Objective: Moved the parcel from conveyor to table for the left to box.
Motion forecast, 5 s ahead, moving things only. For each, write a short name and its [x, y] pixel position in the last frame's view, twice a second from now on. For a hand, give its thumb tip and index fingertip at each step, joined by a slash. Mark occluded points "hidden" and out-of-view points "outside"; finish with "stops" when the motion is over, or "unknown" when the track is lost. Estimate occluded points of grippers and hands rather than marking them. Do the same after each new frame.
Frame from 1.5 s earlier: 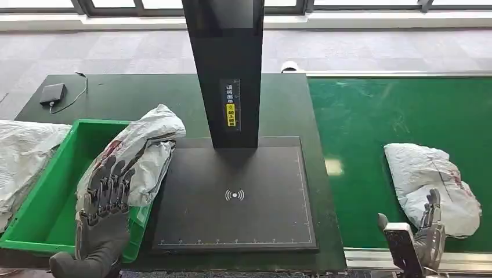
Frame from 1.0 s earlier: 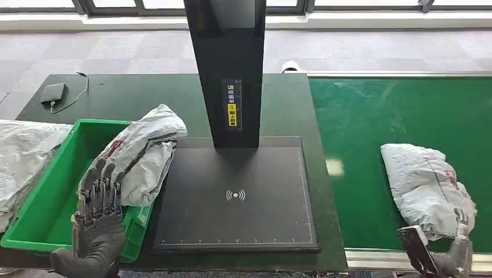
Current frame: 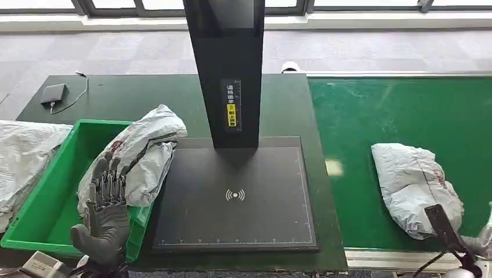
light grey plastic parcel: [417, 189] [406, 187] [395, 185] [383, 178] [370, 163] [338, 155] [295, 153] [252, 150] [229, 160] [216, 177] [199, 192]
left robot hand: [77, 231]/[101, 160] [78, 225]/[99, 155] [79, 219]/[98, 150] [75, 218]/[92, 150] [65, 227]/[81, 156] [65, 228]/[80, 156] [71, 223]/[87, 153] [77, 218]/[94, 150] [81, 216]/[97, 149] [90, 211]/[101, 148] [145, 200]/[134, 149]
right robot hand: [448, 219]/[491, 203] [416, 206]/[452, 195] [384, 192]/[412, 186] [366, 179]/[388, 172] [371, 165]/[389, 152] [347, 157]/[362, 140] [304, 152]/[316, 135] [261, 148]/[269, 129] [235, 159]/[244, 131] [232, 183]/[235, 140] [285, 217]/[253, 153]

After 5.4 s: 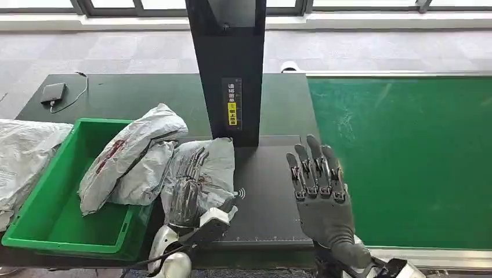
light grey plastic parcel: [199, 190] [194, 190] [190, 192] [184, 195] [179, 196] [176, 194] [126, 181] [36, 186] [3, 188] [17, 184] [50, 179]
left robot hand: [233, 199]/[205, 151] [226, 209]/[213, 173] [217, 202]/[209, 181] [208, 203]/[199, 189] [198, 207]/[186, 193] [187, 210]/[172, 195] [106, 224]/[85, 197] [32, 245]/[12, 218] outside [23, 184]/[0, 165] [49, 174]/[25, 161]
right robot hand: [361, 255]/[326, 147] [355, 274]/[348, 162] [358, 277]/[353, 172] [366, 277]/[359, 177] [373, 277]/[368, 181] [378, 277]/[378, 184] [384, 277]/[389, 193] [380, 277]/[380, 196] [378, 277]/[376, 194] [376, 277]/[368, 182] [376, 277]/[369, 179]

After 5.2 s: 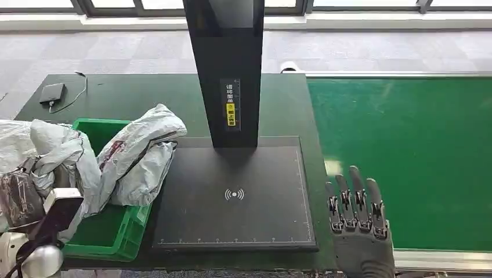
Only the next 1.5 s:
light grey plastic parcel: [65, 177] [68, 177] [81, 197] [91, 209]
left robot hand: [62, 169]/[37, 158] [64, 170]/[33, 162] [71, 184]/[45, 156] [95, 201]/[62, 170]
right robot hand: [376, 277]/[371, 179] [376, 277]/[371, 180] [376, 277]/[370, 180] [344, 273]/[337, 164]

